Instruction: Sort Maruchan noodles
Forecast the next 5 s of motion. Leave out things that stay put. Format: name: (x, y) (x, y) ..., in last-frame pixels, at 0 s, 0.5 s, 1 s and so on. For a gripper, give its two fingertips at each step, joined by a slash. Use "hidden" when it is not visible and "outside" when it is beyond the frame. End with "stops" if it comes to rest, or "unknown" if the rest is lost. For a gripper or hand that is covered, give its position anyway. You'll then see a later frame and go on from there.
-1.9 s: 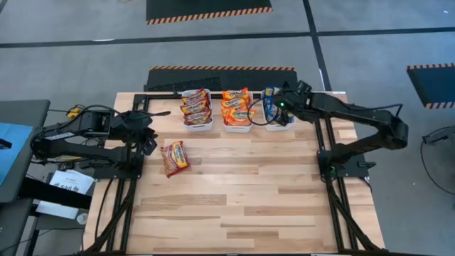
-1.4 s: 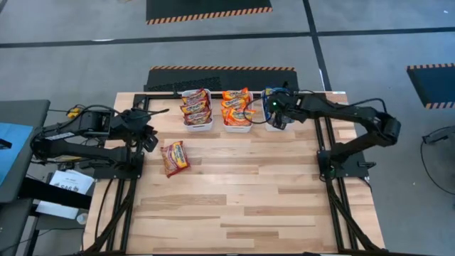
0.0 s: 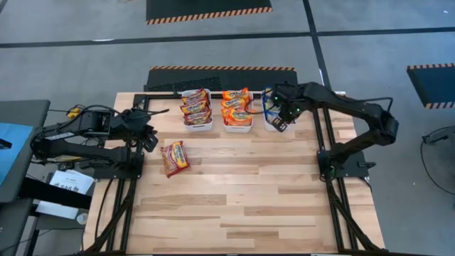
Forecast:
robot's left gripper: (155, 129)/(158, 132) (155, 128)/(157, 131) (155, 127)/(157, 130) (154, 127)/(157, 130) (154, 127)/(157, 130) (154, 127)/(157, 130) (155, 127)/(157, 130) (160, 128)/(163, 136) (178, 144)/(175, 151) (185, 149)/(181, 156) (185, 154)/(181, 160)
robot's right gripper: (282, 117)/(285, 114) (284, 122)/(288, 120) (285, 122)/(288, 120) (289, 122)/(292, 120) (274, 106)/(278, 104) (279, 117)/(282, 114) (277, 103)/(281, 101) (272, 107)/(275, 105) (262, 125)/(264, 123) stops

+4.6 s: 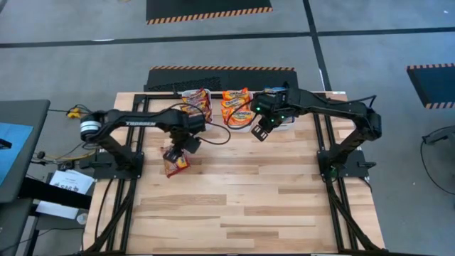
dark red Maruchan noodle packet: (175, 159) (174, 159) (177, 158) (176, 157) (180, 161) (180, 162) (185, 162) (201, 159) stops
robot's left gripper: (186, 149)/(182, 156) (185, 155)/(181, 160) (187, 158)/(185, 161) (183, 161)/(183, 161) (188, 159)/(188, 159) (167, 162)/(167, 162) (178, 165)/(178, 165) (199, 164)/(199, 164) (196, 155)/(196, 155) (183, 138)/(183, 138) (174, 132)/(174, 132)
robot's right gripper: (262, 128)/(264, 125) (262, 127)/(264, 124) (262, 128)/(264, 124) (262, 128)/(264, 124) (260, 135)/(262, 132) (257, 147)/(260, 144) (258, 147)/(260, 143) (257, 146)/(259, 143) (252, 146)/(255, 143) (224, 140)/(228, 133) (207, 145)/(212, 138)

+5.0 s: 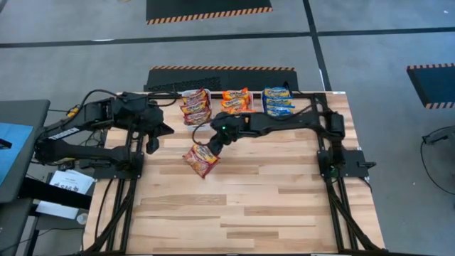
dark red Maruchan noodle packet: (201, 159) (200, 159) (199, 160) (200, 143) (201, 121) (201, 103) (206, 87) (221, 69) (228, 62) stops
robot's left gripper: (174, 132)/(174, 132) (175, 133)/(175, 133) (174, 133)/(174, 133) (174, 133)/(174, 133) (173, 126)/(173, 126) (172, 121)/(172, 121) (183, 125)/(183, 125) (192, 119)/(192, 119) (203, 128)/(203, 128) (203, 125)/(203, 125) (200, 120)/(200, 120)
robot's right gripper: (207, 145)/(212, 138) (205, 157)/(211, 151) (207, 160)/(211, 156) (209, 159)/(210, 158) (209, 136)/(209, 136) (212, 93)/(212, 93) (214, 85)/(214, 85) (233, 58)/(233, 58) (237, 55)/(237, 54) stops

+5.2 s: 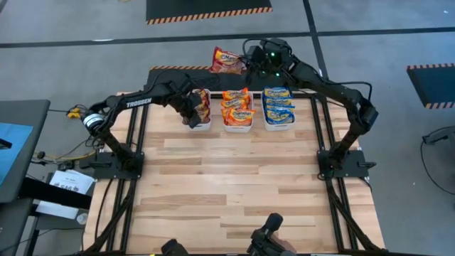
dark red Maruchan noodle packet: (227, 62) (229, 64) (230, 65) (223, 67) (223, 82) (199, 95) (187, 109) (189, 109) (191, 109) (193, 110) (195, 112)
robot's left gripper: (198, 118)/(198, 118) (198, 114)/(198, 114) (197, 106)/(197, 106) (198, 106)/(198, 106) (186, 90)/(186, 90) (172, 82)/(172, 82) (168, 93)/(168, 93) (161, 104)/(161, 104) (173, 115)/(173, 115) (181, 120)/(181, 120) (188, 122)/(188, 122)
robot's right gripper: (237, 57)/(237, 57) (238, 57)/(238, 57) (238, 59)/(238, 59) (236, 64)/(236, 64) (231, 75)/(231, 75) (210, 88)/(210, 88) (194, 101)/(194, 101) (197, 104)/(197, 104) (201, 108)/(201, 108) (202, 111)/(202, 111) (203, 113)/(203, 113)

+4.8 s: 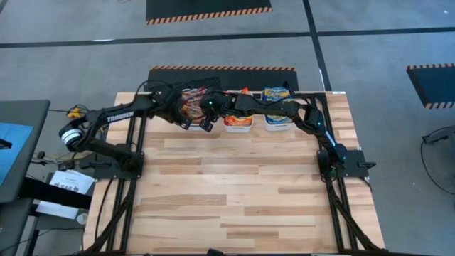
dark red Maruchan noodle packet: (194, 111) (196, 114) (195, 116) (195, 117) stops
robot's left gripper: (185, 120)/(185, 120) (189, 125)/(189, 125) (188, 127)/(188, 127) (187, 126)/(187, 126) (181, 125)/(181, 125) (170, 112)/(170, 112) (167, 114)/(167, 114) (164, 113)/(164, 113) (163, 115)/(163, 115) (162, 117)/(162, 117) (153, 118)/(153, 118)
robot's right gripper: (202, 112)/(202, 112) (203, 114)/(204, 112) (203, 113)/(204, 111) (203, 113)/(206, 107) (193, 111)/(197, 105) (193, 120)/(197, 114) (189, 118)/(193, 112) (188, 113)/(193, 108) (190, 123)/(193, 118) (183, 114)/(186, 110) (186, 103)/(188, 98)

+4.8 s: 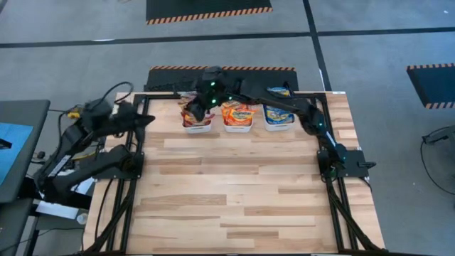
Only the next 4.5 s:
robot's left gripper: (156, 117)/(156, 117) (158, 130)/(158, 130) (171, 129)/(171, 129) (173, 125)/(173, 125) stops
robot's right gripper: (184, 111)/(187, 106) (195, 88)/(197, 83) (212, 83)/(214, 77) (259, 69)/(262, 62) (314, 74)/(318, 66) (322, 104)/(325, 99) (299, 125)/(300, 120) (288, 138)/(288, 133) (284, 143)/(284, 138) (284, 144)/(284, 139)

